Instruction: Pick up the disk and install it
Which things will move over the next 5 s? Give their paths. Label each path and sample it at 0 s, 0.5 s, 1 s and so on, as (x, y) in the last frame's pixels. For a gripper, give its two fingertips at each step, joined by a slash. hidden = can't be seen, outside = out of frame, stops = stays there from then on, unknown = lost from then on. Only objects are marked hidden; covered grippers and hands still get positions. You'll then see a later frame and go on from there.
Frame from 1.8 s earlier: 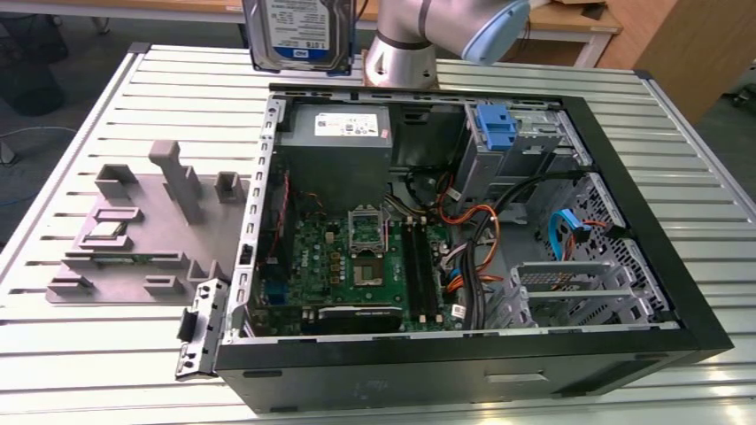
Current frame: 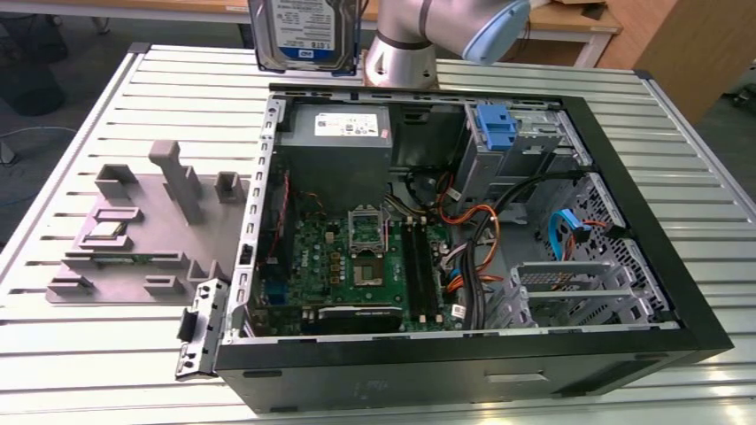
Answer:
hard disk in blue caddy: (304, 9) (308, 11) (313, 13) (317, 15) (319, 22) (320, 33) (320, 44) (321, 55) (322, 65) (323, 75) (335, 81)
gripper: outside outside outside outside outside outside outside outside/(314, 9) (317, 6)/(314, 24) (320, 17)/(317, 36) (332, 25)/(330, 44)

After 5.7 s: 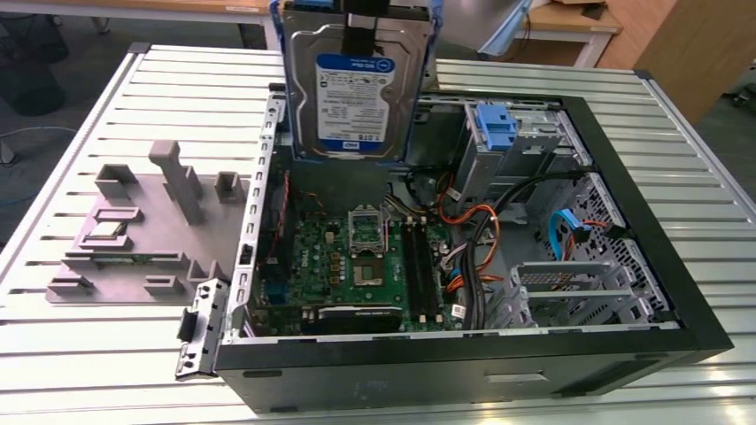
hard disk in blue caddy: (356, 87) (372, 91) (387, 93) (399, 94) (412, 95) (424, 96) (430, 96) (433, 96) (433, 96) (438, 96) (445, 98)
gripper: (355, 33)/(354, 52) (373, 37)/(373, 56) (390, 40)/(391, 60) (401, 41)/(403, 61) (415, 42)/(417, 62) (429, 43)/(432, 63) (436, 44)/(439, 64) (437, 44)/(440, 64) (437, 45)/(441, 64) (439, 45)/(442, 65) (451, 46)/(455, 66)

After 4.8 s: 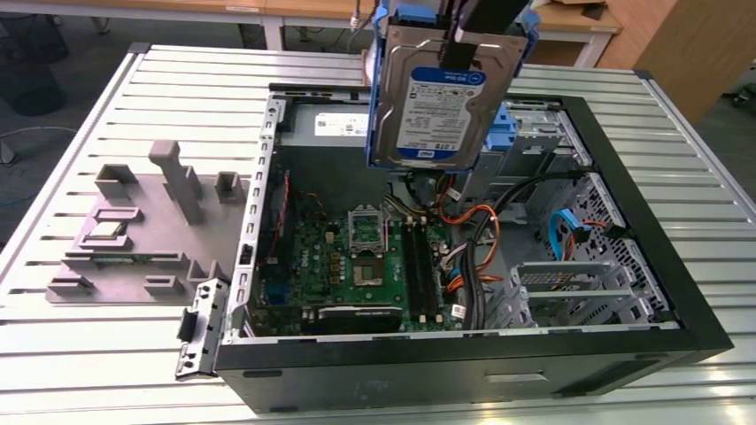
hard disk in blue caddy: (441, 97) (451, 99) (456, 100) (463, 101) (471, 103) (478, 104) (486, 105) (491, 106) (499, 108) (508, 111) (514, 120)
gripper: (445, 45)/(449, 65) (457, 47)/(462, 67) (463, 49)/(467, 69) (470, 51)/(474, 71) (479, 52)/(484, 72) (486, 53)/(492, 74) (492, 54)/(498, 74) (498, 55)/(504, 76) (505, 56)/(512, 77) (515, 60)/(522, 80) (524, 68)/(531, 89)

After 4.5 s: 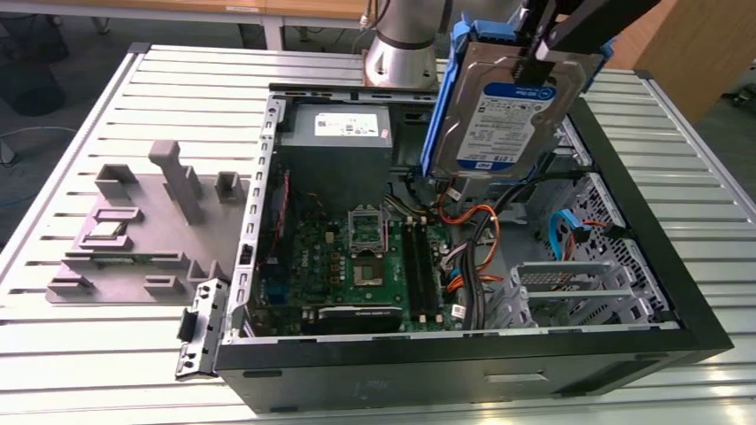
hard disk in blue caddy: (508, 111) (514, 120) (521, 130) (522, 133) (523, 136) (524, 138) (525, 138) (526, 139) (526, 141) (527, 144) (529, 150)
gripper: (515, 60)/(522, 80) (524, 68)/(531, 89) (529, 78)/(537, 100) (532, 83)/(540, 106) (533, 86)/(541, 109) (533, 86)/(541, 109) (533, 87)/(542, 110) stops

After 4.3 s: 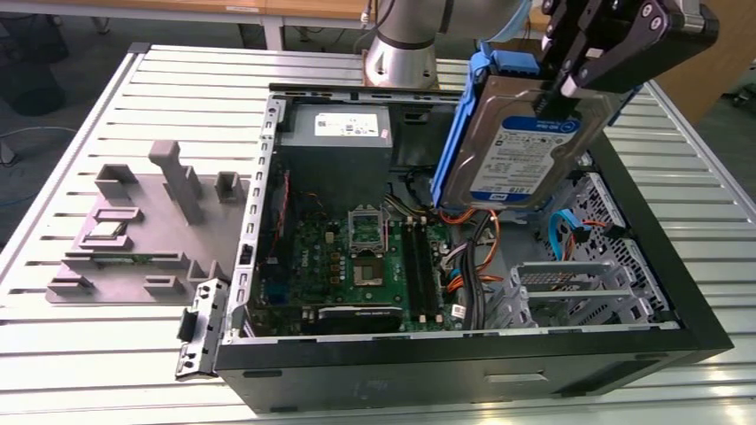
hard disk in blue caddy: (527, 142) (528, 148) (530, 154) (532, 160) (533, 166) (539, 173) (546, 180) (554, 188) (564, 194) (582, 198) (600, 205)
gripper: (535, 90)/(543, 114) (535, 91)/(544, 115) (536, 93)/(545, 117) (539, 100)/(548, 125) (544, 112)/(553, 137) (549, 123)/(559, 150) (553, 133)/(564, 162) (564, 138)/(575, 167) (580, 140)/(593, 168) (603, 141)/(616, 170) (621, 151)/(635, 181)

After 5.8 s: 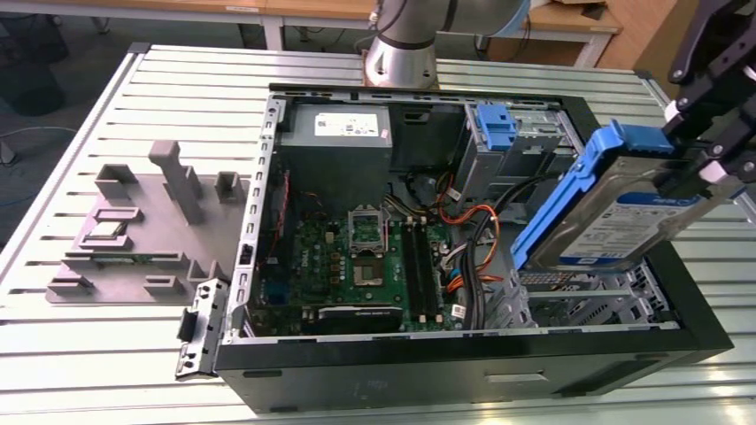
hard disk in blue caddy: (626, 212) (633, 212) (636, 212) (637, 213) (639, 215) (635, 221) (634, 226) (634, 231) (632, 234) stops
gripper: (650, 158)/(666, 188) (658, 159)/(675, 189) (658, 159)/(675, 189) (663, 160)/(680, 189) (663, 163)/(680, 193) (657, 172)/(672, 201) (662, 177)/(678, 206) (659, 184)/(674, 212) (655, 188)/(670, 217) stops

